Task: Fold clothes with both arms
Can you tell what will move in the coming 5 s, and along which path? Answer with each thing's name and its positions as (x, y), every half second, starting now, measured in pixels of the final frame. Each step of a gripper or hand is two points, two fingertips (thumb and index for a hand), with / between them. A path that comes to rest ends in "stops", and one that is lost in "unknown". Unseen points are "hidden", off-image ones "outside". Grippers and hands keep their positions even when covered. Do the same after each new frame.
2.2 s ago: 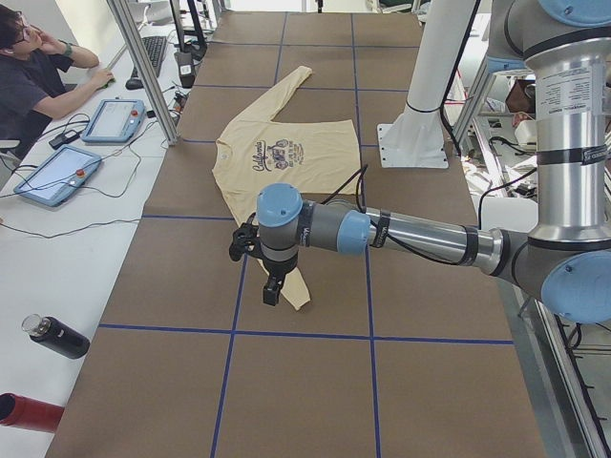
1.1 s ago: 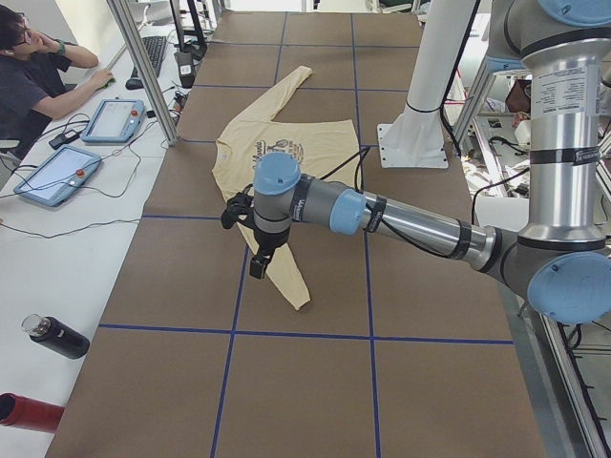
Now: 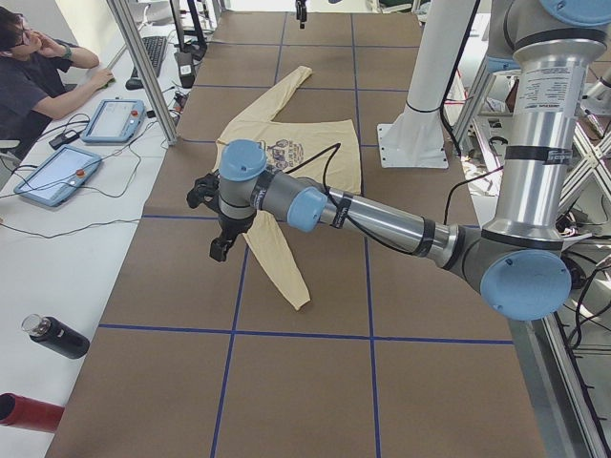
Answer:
robot's left gripper: (222, 258)/(243, 233) (223, 259)/(244, 234) (224, 259)/(244, 234) (224, 260)/(244, 235) (224, 261)/(244, 235) (224, 261)/(245, 236) (224, 261)/(245, 236) (224, 261)/(245, 236) (225, 262)/(245, 236) (225, 265)/(245, 239) (223, 272)/(243, 246)
robot's right gripper: (303, 29)/(299, 21) (300, 56)/(300, 49) (299, 66)/(300, 61) (300, 69)/(300, 64) (301, 70)/(301, 66) (301, 69)/(301, 68) (297, 62)/(297, 62) (281, 52)/(281, 52) (268, 66)/(268, 66) (251, 94)/(251, 94) (253, 128)/(253, 128)

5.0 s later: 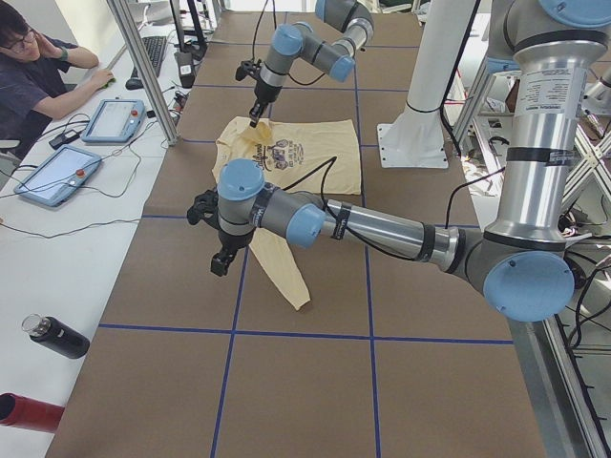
robot's left gripper: (224, 271)/(243, 245) (223, 272)/(243, 246) (225, 266)/(245, 240) (237, 258)/(259, 235) (267, 277)/(287, 256) (278, 295)/(296, 275) (278, 312)/(295, 291) (289, 319)/(302, 298) (295, 317)/(305, 299) (293, 313)/(303, 295) (292, 311)/(301, 295)
robot's right gripper: (253, 125)/(253, 125) (245, 144)/(249, 141) (238, 144)/(251, 136) (252, 132)/(262, 120) (269, 101)/(273, 89) (283, 68)/(282, 58) (290, 49)/(288, 40) stops

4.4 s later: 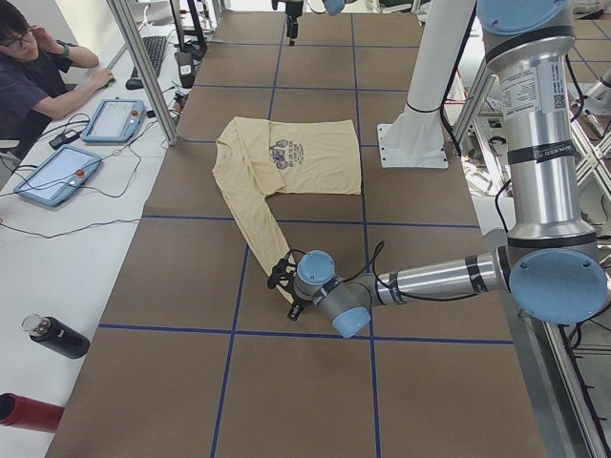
pale yellow long-sleeve shirt: (278, 175) (278, 175) (278, 175) (278, 174) (278, 173) (278, 171) (279, 166) (280, 161) (282, 159) stops
hand on the left: (37, 41)/(29, 29) (37, 41)/(29, 29) (37, 40)/(30, 28) (39, 32)/(30, 21) (41, 23)/(31, 14) (42, 15)/(31, 7) (39, 18)/(29, 10) (36, 21)/(26, 13) (34, 29)/(25, 22) (32, 37)/(23, 30) (32, 36)/(23, 29)
robot's left gripper: (294, 313)/(304, 295) (292, 311)/(301, 294) (295, 309)/(303, 296) (298, 304)/(301, 297) (301, 285)/(301, 285) (284, 233)/(284, 232) (264, 164)/(265, 163) (272, 113)/(272, 113) (280, 103)/(280, 103) (281, 107)/(283, 97) (284, 115)/(288, 99)

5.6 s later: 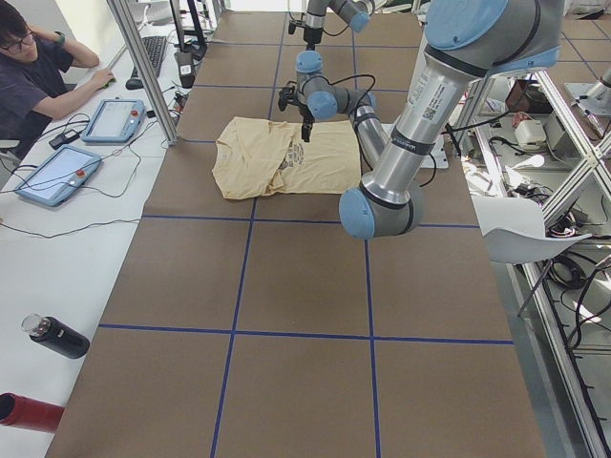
hand on the left: (32, 35)/(24, 29) (32, 36)/(24, 29) (32, 36)/(25, 29) (32, 35)/(24, 29) (32, 34)/(24, 29) (32, 35)/(24, 29) (33, 37)/(26, 33) (35, 46)/(34, 47) (37, 54)/(41, 61) stops
robot's left gripper: (306, 141)/(311, 123) (329, 163)/(332, 144) (349, 184)/(349, 166) (353, 189)/(352, 178) (355, 194)/(354, 184) (357, 194)/(356, 186) (358, 193)/(358, 189) stops
robot's right gripper: (306, 72)/(308, 64) (333, 95)/(336, 86) (347, 105)/(349, 95) (348, 106)/(350, 96) (348, 106)/(350, 96) (349, 106)/(351, 96) (350, 107)/(352, 97) (351, 107)/(352, 97) (353, 112)/(354, 102) (353, 121)/(353, 116) (348, 122)/(349, 117)

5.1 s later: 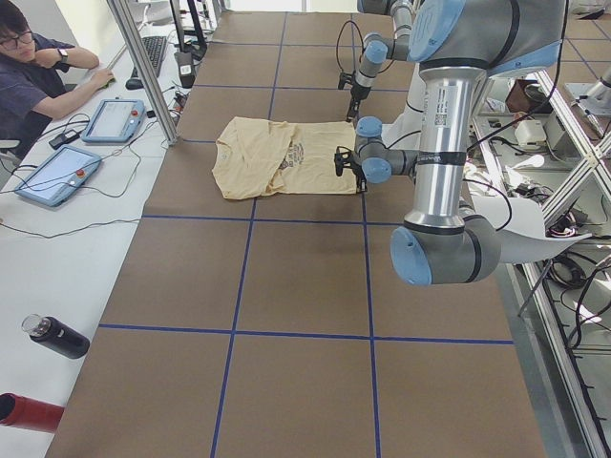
pale yellow long-sleeve shirt: (284, 157) (287, 156) (290, 154) (293, 152) (326, 145) (334, 145) (325, 149) (319, 152) stops
hand on the left: (36, 56)/(40, 64) (36, 57)/(39, 64) (35, 57)/(38, 64) (34, 57)/(37, 64) (43, 46)/(44, 57) (47, 38)/(46, 42) (48, 30)/(43, 24) (48, 25)/(41, 12) (47, 23)/(39, 10) (45, 21)/(36, 8) (43, 29)/(38, 23)
robot's left gripper: (359, 192)/(359, 192) (359, 192)/(359, 191) (359, 190)/(359, 189) (371, 165)/(371, 165) (404, 129)/(404, 128) (395, 139)/(395, 139) (350, 147)/(350, 147) (324, 152)/(324, 151) (306, 173)/(306, 173) (298, 179)/(298, 179) (297, 178)/(298, 178)
robot's right gripper: (348, 122)/(349, 117) (348, 123)/(349, 119) (349, 121)/(349, 121) (351, 102)/(351, 102) (376, 68)/(376, 68) (368, 78)/(368, 78) (330, 81)/(330, 81) (309, 89)/(309, 89) (298, 103)/(298, 103) (293, 103)/(293, 103) (292, 103)/(292, 103)

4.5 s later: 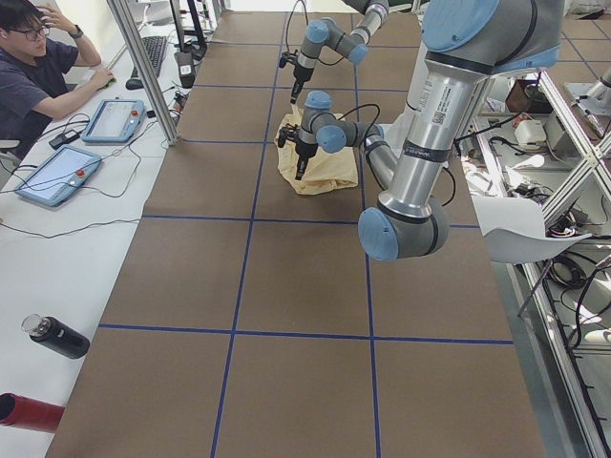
pale yellow long-sleeve shirt: (317, 154) (317, 154) (316, 154) (316, 154) (316, 154) (316, 154) (316, 154) (316, 154) (316, 154) (311, 158) (292, 169)
hand on the left: (45, 21)/(36, 8) (43, 30)/(38, 24) (41, 39)/(39, 41) (39, 48)/(41, 58) (39, 48)/(41, 57) (39, 47)/(41, 55) stops
robot's left gripper: (298, 179)/(298, 179) (297, 178)/(297, 178) (295, 179)/(296, 175) (302, 180)/(309, 164) (329, 181)/(332, 162) (348, 187)/(349, 169) (352, 187)/(353, 174) (353, 186)/(353, 176) (352, 180)/(352, 180) (328, 190)/(328, 190) (262, 197)/(263, 196)
robot's right gripper: (293, 103)/(293, 103) (292, 103)/(292, 103) (289, 106)/(291, 102) (286, 101)/(291, 91) (283, 90)/(286, 80) stops

